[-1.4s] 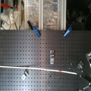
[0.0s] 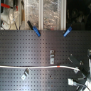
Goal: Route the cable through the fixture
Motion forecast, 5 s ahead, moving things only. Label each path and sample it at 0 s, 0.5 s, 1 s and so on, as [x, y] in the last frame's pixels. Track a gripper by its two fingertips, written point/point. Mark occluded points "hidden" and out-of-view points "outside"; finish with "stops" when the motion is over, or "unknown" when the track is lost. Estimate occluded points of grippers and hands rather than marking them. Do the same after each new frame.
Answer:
white cable with red band: [42, 67] [42, 67] [42, 66] [41, 67] [40, 67] [40, 67] [39, 67] [38, 66] [40, 65] stops
robot gripper: [84, 74]/[83, 76] [83, 68]/[81, 70] [81, 63]/[79, 64] [79, 62]/[78, 63] [77, 60]/[76, 62] [75, 59]/[74, 61] [75, 59]/[73, 60] [74, 58]/[73, 60] [77, 57]/[75, 58] [75, 56]/[74, 58] [75, 54]/[74, 55]

